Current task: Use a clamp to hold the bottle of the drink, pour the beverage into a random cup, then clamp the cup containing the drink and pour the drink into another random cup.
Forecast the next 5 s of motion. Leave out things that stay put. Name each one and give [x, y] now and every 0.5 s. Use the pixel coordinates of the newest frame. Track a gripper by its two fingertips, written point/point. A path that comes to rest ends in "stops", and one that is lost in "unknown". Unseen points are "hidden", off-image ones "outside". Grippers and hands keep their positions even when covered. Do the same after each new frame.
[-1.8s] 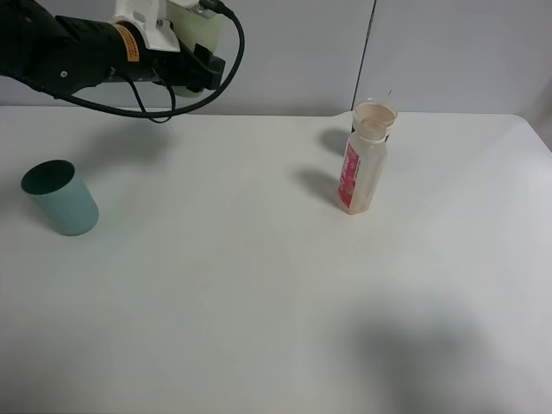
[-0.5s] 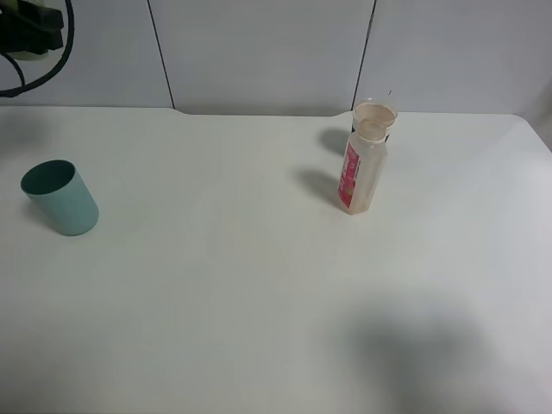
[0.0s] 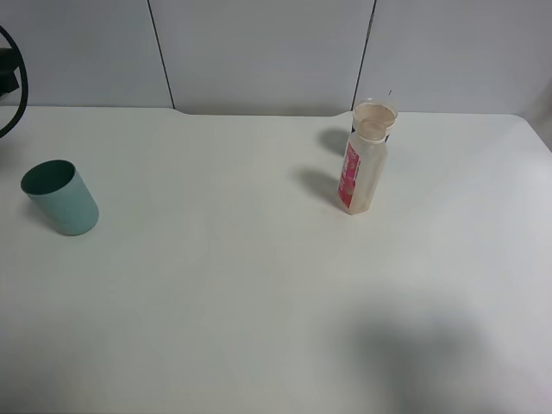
black robot gripper: [16, 56]/[0, 45] outside outside outside [8, 160]/[0, 152] [12, 162]/[0, 153] [11, 164]/[0, 155] [23, 160]/[0, 150] [26, 159]/[0, 149] [27, 161]/[0, 149] [25, 164]/[0, 150]

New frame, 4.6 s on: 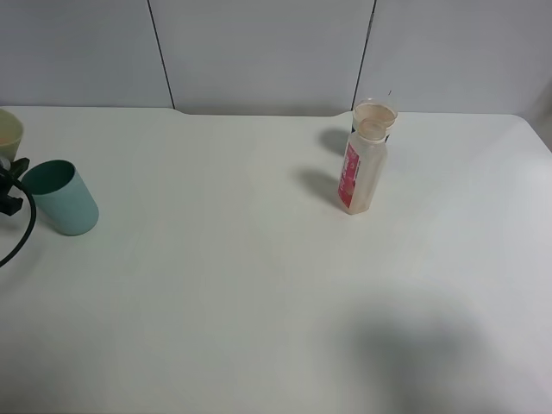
black robot gripper: [28, 161]/[0, 148] [24, 164]/[0, 150] [19, 167]/[0, 151] [15, 159]/[0, 145] [29, 155]/[0, 141] [28, 156]/[0, 141] [24, 155]/[0, 141] [25, 156]/[0, 141] stops

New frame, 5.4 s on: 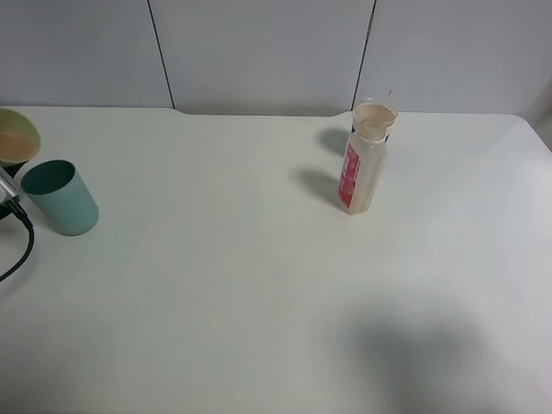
black robot gripper: [27, 161]/[0, 143] [25, 163]/[0, 144] [24, 164]/[0, 144] [21, 163]/[0, 143] [18, 164]/[0, 143] [17, 166]/[0, 145] [16, 166]/[0, 145] [14, 168]/[0, 146] [7, 161]/[0, 139] stops

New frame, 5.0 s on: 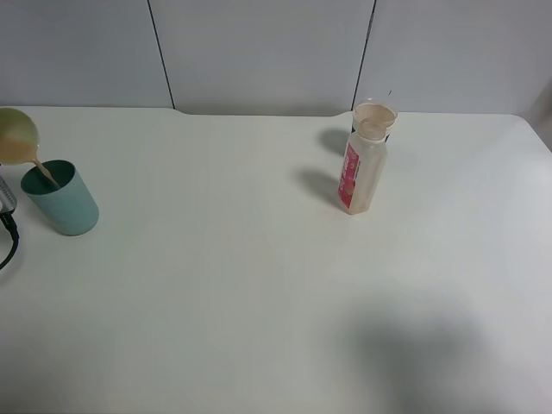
pale green cup: [11, 136] [10, 133] [9, 130] [9, 129] [9, 132] [9, 133] [9, 128] [7, 119] [3, 106] hidden [0, 148]
black robot gripper: [4, 160]/[0, 137] outside outside outside outside outside outside outside [13, 128]/[0, 110] outside [18, 165]/[0, 154]

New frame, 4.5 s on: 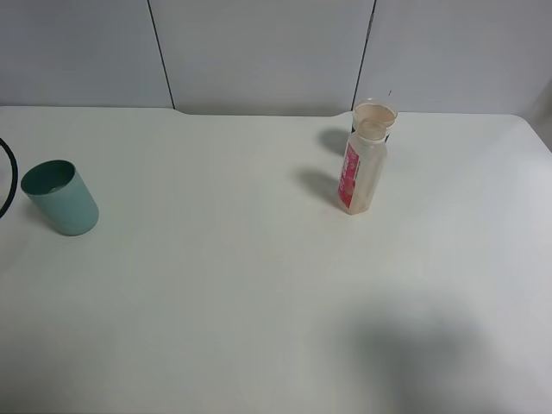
pale green cup: hidden [0, 148] [1, 142] [19, 134] [47, 128] [57, 124] [60, 123] [66, 128] [72, 130] stops
black robot gripper: outside [18, 165]/[0, 154] [28, 151]/[0, 142] [50, 142]/[16, 134] [81, 135]/[41, 127] [93, 129]/[52, 122] [95, 127]/[55, 121] [99, 132]/[59, 125] [105, 135]/[64, 128] [109, 136]/[66, 128] [110, 135]/[63, 126]

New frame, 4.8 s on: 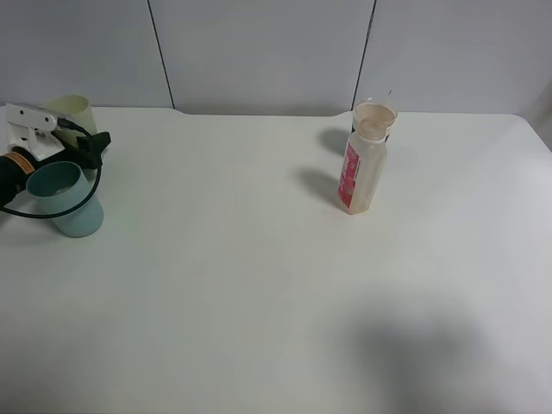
black robot gripper: [110, 136]/[63, 127] [110, 133]/[62, 123] [111, 128]/[60, 118] [103, 111]/[58, 103] [87, 88]/[44, 81] [72, 72]/[28, 66] outside outside outside outside outside

